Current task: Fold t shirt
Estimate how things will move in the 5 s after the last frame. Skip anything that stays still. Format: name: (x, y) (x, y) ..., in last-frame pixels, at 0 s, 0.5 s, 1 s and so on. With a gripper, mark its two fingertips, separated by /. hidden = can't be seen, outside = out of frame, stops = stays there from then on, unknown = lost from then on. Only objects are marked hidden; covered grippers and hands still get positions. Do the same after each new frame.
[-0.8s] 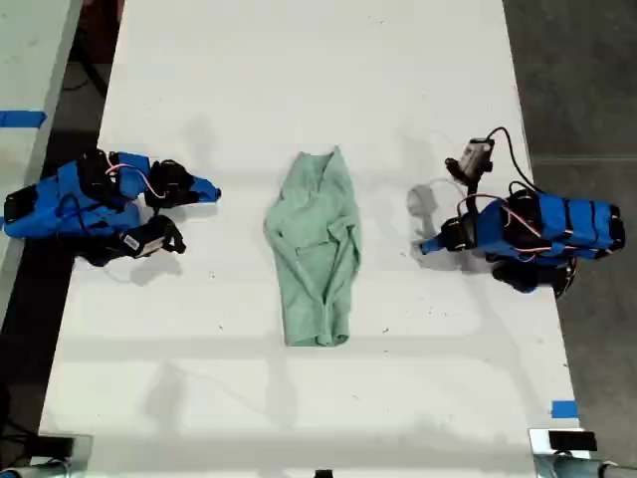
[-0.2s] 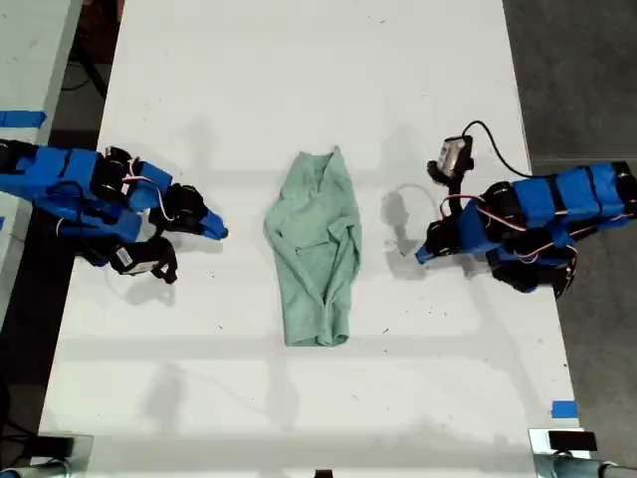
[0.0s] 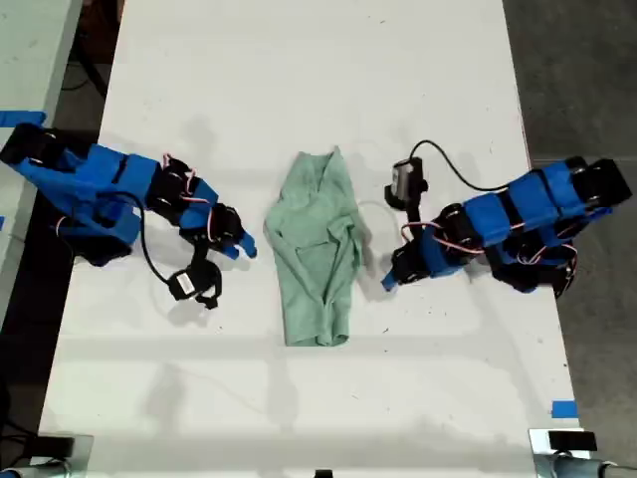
green t-shirt: (315, 248) (315, 248) (315, 248) (315, 248) (315, 234) (317, 218) (320, 206) stops
robot's left gripper: (246, 256)/(253, 255) (275, 320)/(293, 323) (296, 332)/(309, 335) (302, 335)/(302, 335) (304, 337)/(305, 338) (308, 241)/(308, 241) (290, 161)/(307, 160) (274, 151)/(295, 149) (212, 156)/(215, 154) (216, 230)/(216, 230) (219, 233)/(222, 230)
robot's right gripper: (400, 277)/(394, 278) (361, 309)/(341, 316) (358, 312)/(339, 320) (352, 316)/(339, 322) (334, 316)/(332, 317) (337, 228)/(335, 229) (368, 154)/(351, 155) (392, 139)/(357, 141) (439, 186)/(433, 186) (435, 253)/(434, 253) (432, 260)/(431, 260)

